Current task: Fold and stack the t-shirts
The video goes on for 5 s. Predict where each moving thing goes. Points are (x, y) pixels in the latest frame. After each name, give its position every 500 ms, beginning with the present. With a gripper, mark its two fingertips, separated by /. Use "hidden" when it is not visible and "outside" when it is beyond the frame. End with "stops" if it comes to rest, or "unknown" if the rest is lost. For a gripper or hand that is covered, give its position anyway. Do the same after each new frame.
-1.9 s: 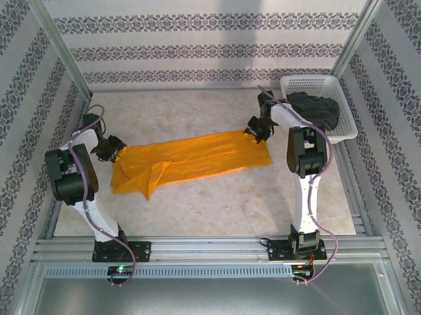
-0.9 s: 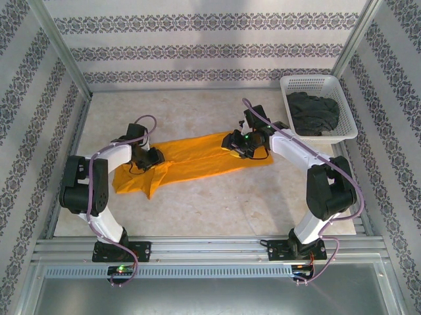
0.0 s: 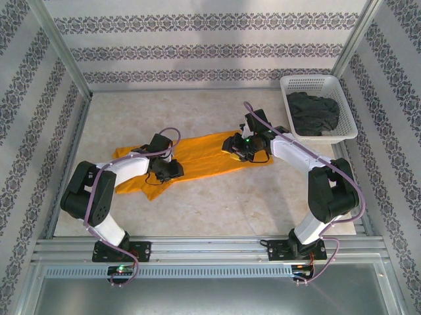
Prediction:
orange t-shirt: (186, 161) (186, 161) (186, 161) (186, 161) (187, 161) (187, 160) (187, 160) (187, 160) (187, 160) (189, 160) (200, 149)
robot's left gripper: (178, 176)/(182, 175) (137, 171)/(143, 166) (131, 181)/(136, 176) (132, 179)/(137, 175) (135, 179)/(136, 178) (132, 168)/(132, 167) (129, 158)/(129, 158) (119, 159)/(127, 153) (154, 190)/(157, 184) (153, 191)/(155, 185) (164, 147)/(167, 142)
robot's right gripper: (223, 150)/(230, 155) (209, 152)/(217, 156) (200, 155)/(207, 158) (200, 154)/(207, 158) (200, 154)/(207, 158) (199, 153)/(206, 156) (201, 153)/(208, 157) (223, 146)/(229, 150) (246, 137)/(250, 139) (250, 156)/(254, 156) (256, 192)/(260, 192)

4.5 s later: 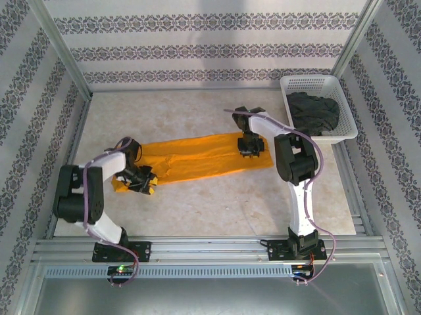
orange t-shirt: (189, 160) (200, 149) (211, 137) (212, 137) (198, 152) (192, 158) (193, 158) (197, 156) (201, 156) stops
robot's left gripper: (153, 191)/(155, 185) (165, 146)/(168, 141) (172, 139)/(177, 132) (174, 154)/(178, 146) (146, 150)/(149, 142) (162, 144)/(165, 137) (159, 123)/(162, 118) (179, 108)/(179, 108) (166, 120)/(173, 112) (166, 202)/(177, 196) (176, 220)/(185, 216)
robot's right gripper: (251, 157)/(254, 157) (255, 192)/(260, 192) (250, 161)/(256, 163) (258, 158)/(264, 160) (226, 194)/(232, 195) (208, 183)/(215, 186) (212, 162)/(219, 165) (222, 163)/(228, 167) (225, 180)/(233, 183) (219, 209)/(229, 209) (218, 212)/(226, 212)

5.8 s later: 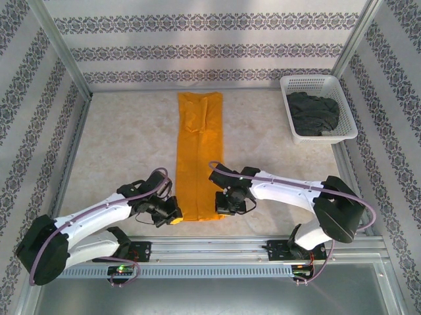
orange t-shirt: (200, 157) (200, 151) (201, 144) (201, 139) (200, 136) (200, 135) (200, 136) (200, 140) (201, 144) (200, 153) (200, 145)
robot's left gripper: (182, 219)/(182, 219) (183, 210)/(183, 210) (183, 171)/(183, 171) (183, 147)/(183, 147) (185, 139)/(185, 138) (170, 156)/(178, 147) (178, 177)/(184, 167) (183, 170)/(183, 169) (182, 177)/(182, 177) (177, 176)/(177, 176) (177, 136)/(177, 136)
robot's right gripper: (223, 213)/(223, 214) (223, 214)/(224, 214) (219, 168)/(219, 168) (218, 149)/(219, 149) (217, 137)/(220, 139) (229, 141)/(237, 145) (218, 164)/(226, 171) (222, 170)/(222, 171) (223, 179)/(223, 179) (222, 183)/(223, 184) (221, 135)/(221, 136)

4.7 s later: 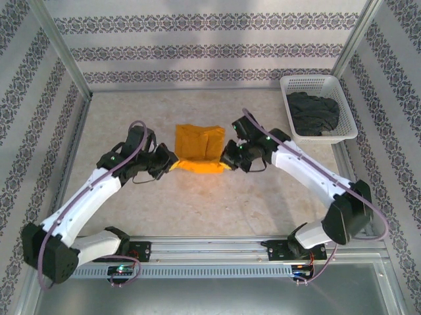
orange t-shirt: (200, 149) (199, 142) (198, 138) (198, 138) (198, 137) (184, 132) (133, 116) (119, 108) stops
robot's left gripper: (178, 162)/(178, 162) (180, 123)/(180, 123) (171, 124)/(177, 114) (200, 165)/(207, 151) (214, 161)/(217, 149) (205, 147)/(205, 147) (144, 127)/(144, 127) (132, 121)/(132, 121) (122, 131)/(130, 112) (113, 167)/(137, 161) (115, 153)/(137, 148)
robot's right gripper: (222, 164)/(223, 164) (220, 123)/(220, 123) (223, 110)/(230, 117) (228, 152)/(236, 160) (238, 147)/(245, 156) (240, 153)/(247, 162) (238, 149)/(245, 157) (231, 145)/(238, 152) (244, 125)/(255, 140) (278, 157)/(302, 162) (280, 144)/(303, 148)

